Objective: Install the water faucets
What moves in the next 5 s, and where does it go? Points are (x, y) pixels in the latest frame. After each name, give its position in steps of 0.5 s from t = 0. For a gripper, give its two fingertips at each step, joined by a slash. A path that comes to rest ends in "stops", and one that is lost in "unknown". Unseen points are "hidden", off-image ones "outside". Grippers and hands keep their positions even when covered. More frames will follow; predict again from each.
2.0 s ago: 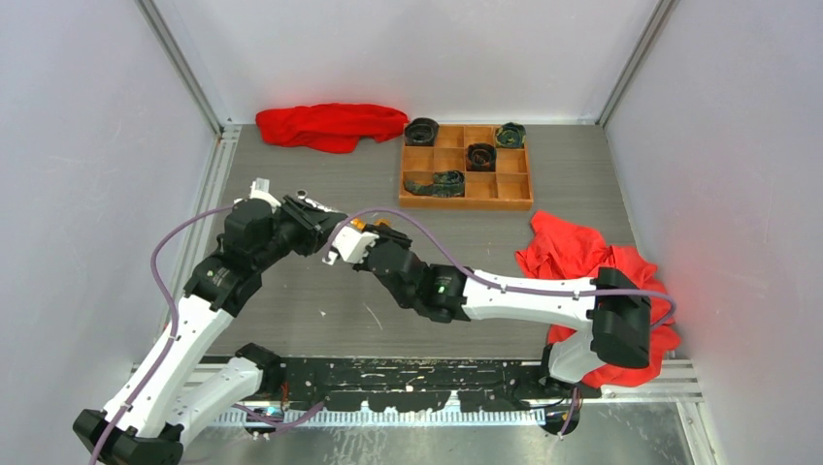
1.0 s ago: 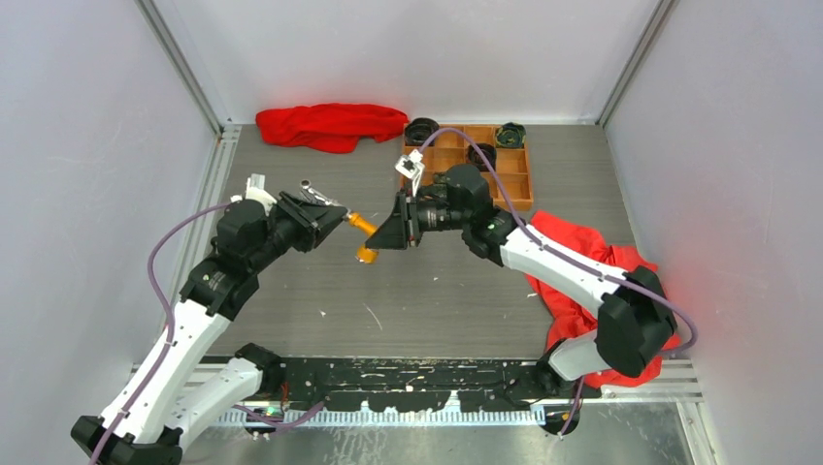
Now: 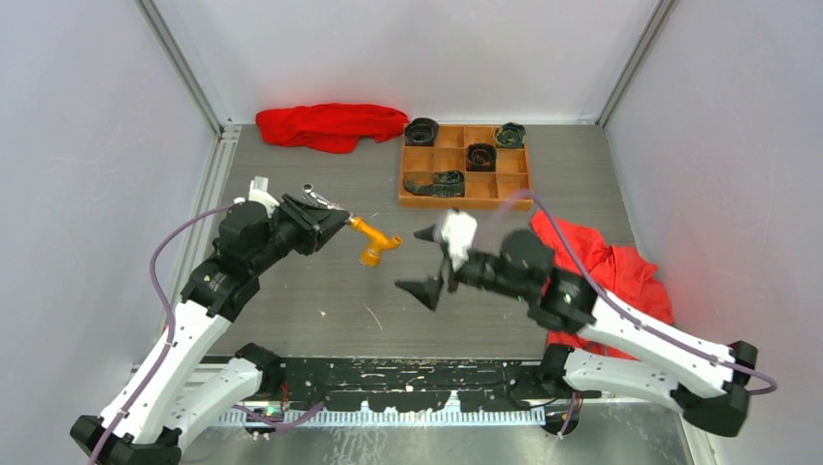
robot's right gripper: (396, 277)/(414, 233) (386, 286)/(390, 257) (384, 255)/(386, 240) (379, 251)/(379, 243) (371, 237)/(372, 235) (373, 263)/(387, 232) (377, 259)/(376, 236) (373, 236)/(372, 223) (381, 224)/(383, 212) (380, 230)/(385, 216) (360, 246)/(368, 226)

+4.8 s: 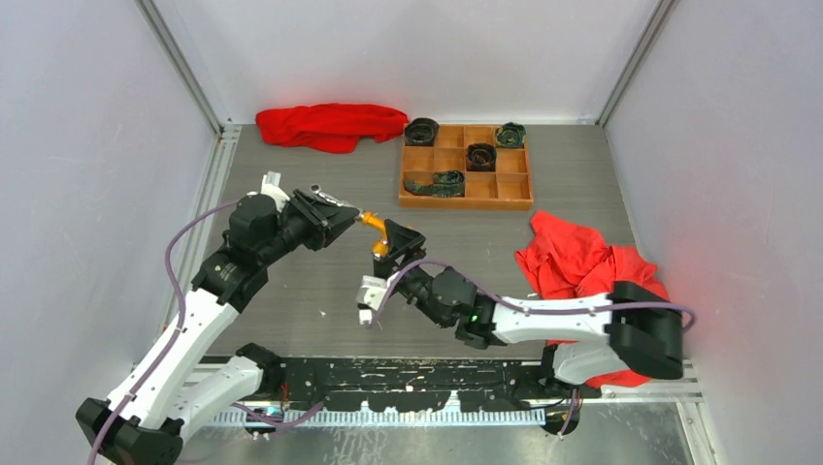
silver metal faucet fitting: (336, 203) (335, 204) (332, 204) (331, 207) (331, 207) (332, 207) (333, 207) (336, 204) (337, 203) (340, 211) (344, 220)
robot's right gripper: (374, 244)/(384, 220) (361, 247)/(369, 227) (373, 224)/(378, 219) (386, 221)/(402, 222) (382, 228)/(395, 220) (373, 238)/(380, 229) stops

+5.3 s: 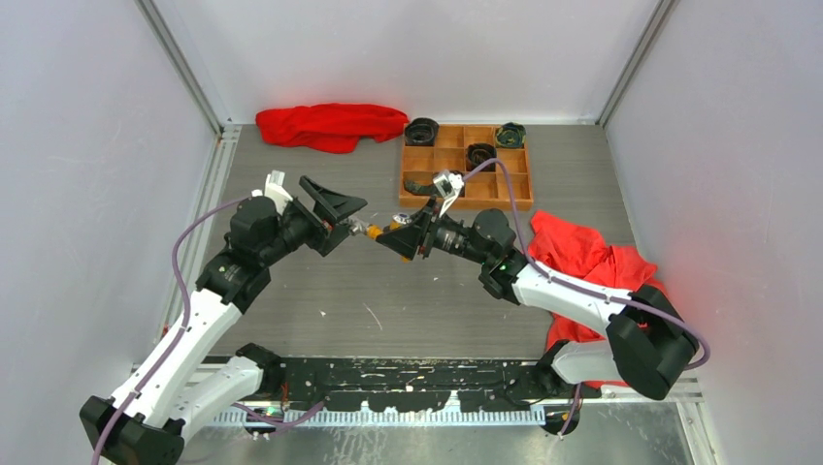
orange faucet: (392, 238) (390, 237) (389, 236) (390, 236) (389, 235) (386, 235) (378, 237) (370, 231) (368, 235) (367, 241) (366, 245)
silver metal faucet fitting: (346, 224) (343, 225) (343, 226) (345, 225) (347, 217) (344, 214) (336, 205) (326, 184) (330, 185) (335, 189) (336, 195)
robot's left gripper: (353, 227)/(364, 200) (355, 229)/(365, 203) (353, 232)/(363, 203) (361, 229)/(368, 203) (367, 226)/(369, 214) (362, 221)/(363, 214) (349, 209)/(350, 204) (342, 199)/(345, 195) (344, 196)/(349, 194) (345, 205)/(351, 200) (346, 215)/(352, 210)
robot's right gripper: (377, 237)/(382, 230) (370, 240)/(376, 231) (370, 236)/(378, 227) (370, 235)/(377, 226) (369, 236)/(376, 226) (368, 228)/(375, 225) (370, 232)/(377, 242) (403, 235)/(426, 231) (400, 259)/(418, 214) (373, 287)/(383, 244) (362, 260)/(363, 246)

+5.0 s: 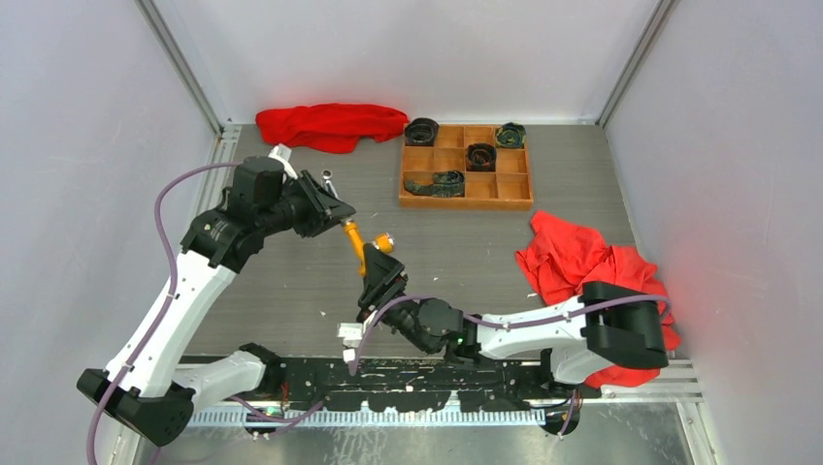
silver metal faucet fitting: (336, 195) (333, 198) (332, 203) (321, 198) (319, 192) (321, 191) (322, 192) (322, 192) (317, 196) (312, 202) (315, 204)
robot's left gripper: (346, 215)/(352, 210) (345, 216)/(350, 211) (351, 213)/(354, 207) (338, 205)/(340, 201) (333, 202)/(338, 196) (337, 218)/(343, 212) (335, 218)/(340, 212) (339, 210)/(343, 204) (332, 209)/(335, 204) (329, 215)/(333, 210) (333, 219)/(337, 213)
robot's right gripper: (362, 258)/(363, 245) (358, 247)/(363, 239) (372, 235)/(380, 229) (376, 225)/(372, 234) (385, 256)/(416, 222) (372, 268)/(374, 242) (357, 247)/(358, 242) (356, 240)/(365, 230) (360, 227)/(362, 226) (391, 237)/(404, 222) (377, 286)/(380, 258)

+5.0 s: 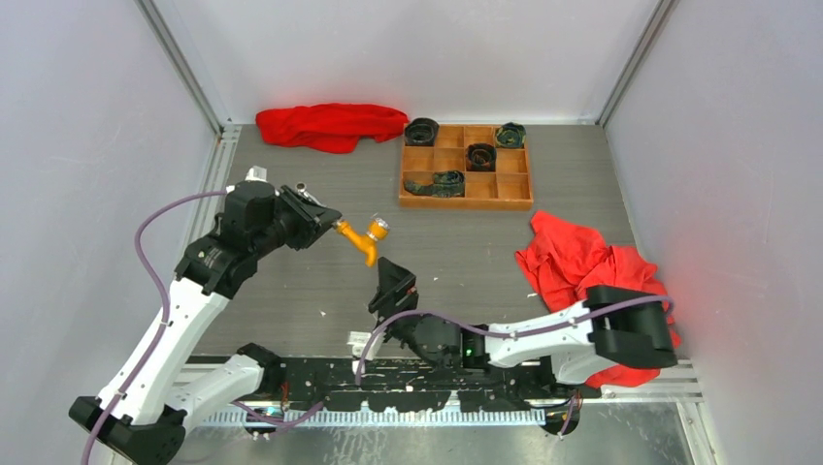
orange faucet: (364, 239) (364, 239) (364, 240) (359, 241) (353, 238) (356, 238) (366, 239) (372, 238) (377, 239) (383, 242) (389, 248)
silver metal faucet fitting: (315, 204) (315, 205) (316, 206) (316, 209) (310, 210) (313, 209) (322, 214) (328, 217) (336, 218) (345, 223) (351, 231)
robot's left gripper: (333, 220)/(337, 214) (333, 221)/(338, 214) (335, 221)/(339, 215) (339, 221)/(343, 215) (332, 227)/(337, 218) (326, 220)/(332, 213) (340, 227)/(346, 220) (339, 234)/(344, 229) (347, 218)/(365, 205) (314, 219)/(344, 206) (277, 208)/(315, 206)
robot's right gripper: (378, 284)/(378, 258) (369, 252)/(365, 235) (362, 232)/(362, 229) (351, 246)/(358, 235) (350, 235)/(356, 229) (341, 236)/(344, 237) (366, 234)/(368, 235) (365, 232)/(365, 235) (367, 233)/(367, 237) (380, 232)/(382, 236) (379, 236)/(389, 247)

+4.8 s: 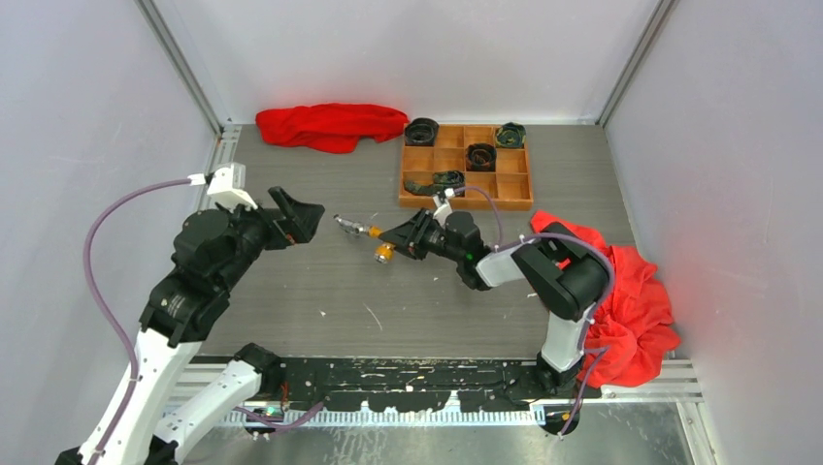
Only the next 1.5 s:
robot's right gripper: (381, 236)/(384, 240) (389, 228)/(414, 237) (441, 188)/(480, 187) (499, 157)/(546, 165)

